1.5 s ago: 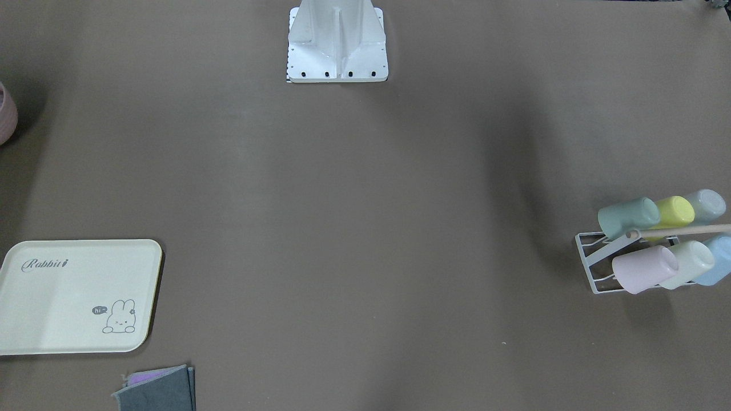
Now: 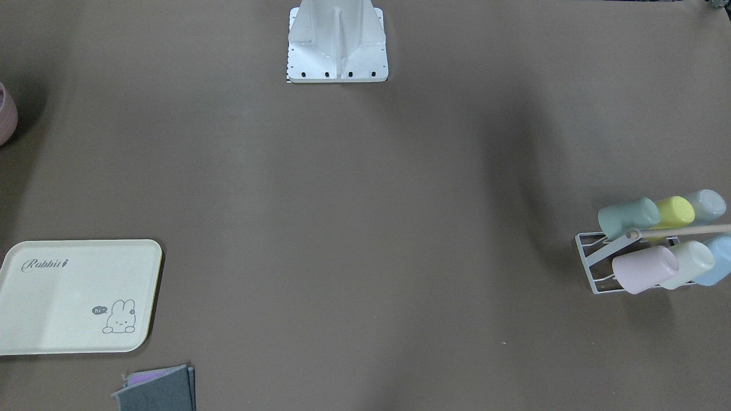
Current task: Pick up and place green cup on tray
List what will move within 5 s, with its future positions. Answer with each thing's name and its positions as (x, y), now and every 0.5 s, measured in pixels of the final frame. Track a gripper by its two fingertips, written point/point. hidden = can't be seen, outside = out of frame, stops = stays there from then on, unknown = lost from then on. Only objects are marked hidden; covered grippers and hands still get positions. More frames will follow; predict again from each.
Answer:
robot's left gripper: outside outside outside outside outside outside (681, 200)/(649, 181) (624, 195)/(623, 181) (600, 181)/(615, 170) (607, 171)/(619, 162) (593, 180)/(606, 172)
robot's right gripper: outside outside outside outside outside outside (6, 266)/outside stops

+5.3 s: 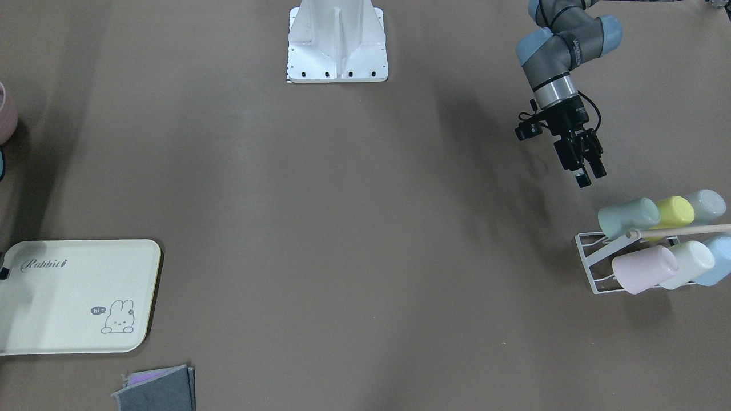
white tray with rabbit print: (73, 296) (68, 300) (65, 300) (83, 286) (165, 265) (246, 241) (328, 215) (341, 212) stops
robot's left gripper: (587, 185)/(601, 177) (577, 192)/(594, 185) (589, 197)/(607, 190) (596, 205)/(613, 198) (596, 216)/(615, 208) (600, 222)/(619, 214) (607, 225)/(625, 217) (607, 225)/(626, 218) (606, 226)/(625, 218) (609, 227)/(628, 219) (603, 234)/(622, 226)
robot's right gripper: (5, 270)/outside outside outside outside (73, 240)/(71, 241) (206, 209)/(204, 209) (268, 190)/(266, 191) (277, 191)/(275, 191) stops

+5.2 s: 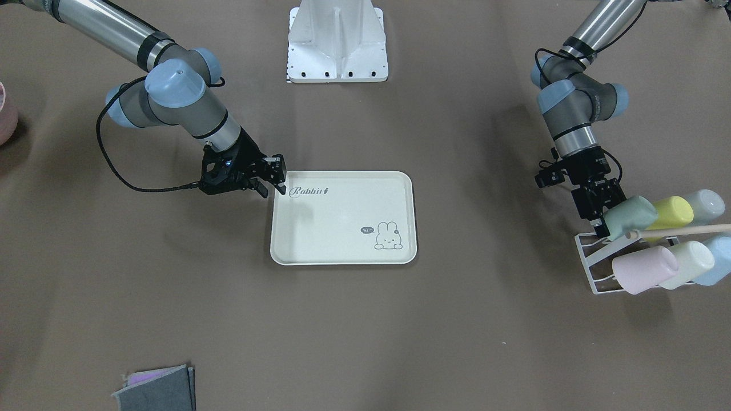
green cup: (626, 217) (625, 216) (628, 215) (632, 214) (638, 214) (645, 214) (656, 215) (670, 206) (674, 199) (657, 194) (605, 194)
robot's left gripper: (605, 236)/(624, 227) (607, 237)/(626, 228) (611, 237)/(628, 229) (613, 238)/(629, 231) (619, 238)/(636, 231) (627, 238)/(646, 231) (636, 236)/(657, 230) (644, 230)/(667, 224) (661, 216)/(680, 215) (648, 207)/(651, 214) (611, 202)/(591, 211)
robot's right gripper: (282, 189)/(269, 192) (264, 194)/(227, 200) (183, 184)/(136, 192) (65, 179)/(7, 194) outside outside outside outside stops

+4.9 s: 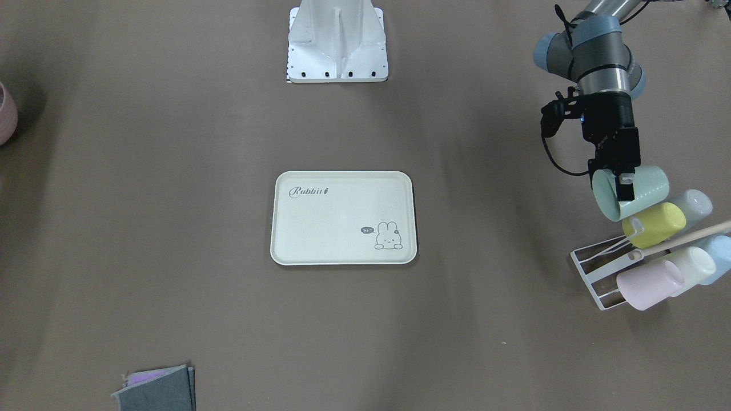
green cup: (630, 191) (517, 206) (424, 213) (381, 207) (364, 205) (346, 202) (338, 204) (335, 208) stops
robot's left gripper: (624, 201)/(609, 211) (518, 213)/(493, 214) (422, 231)/(395, 223) (390, 225)/(362, 213) (368, 216)/(341, 202) (354, 214)/(326, 200) (346, 221)/(319, 207) (345, 223)/(315, 209) (345, 223)/(314, 208) (346, 222)/(313, 206) (346, 219)/(308, 199)

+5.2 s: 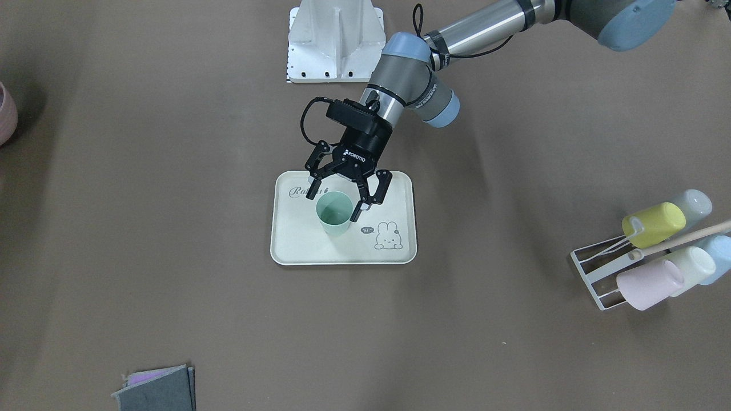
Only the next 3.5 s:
robot's left gripper: (351, 219)/(311, 199) (463, 241)/(408, 219) (726, 259)/(652, 239) outside outside outside outside outside

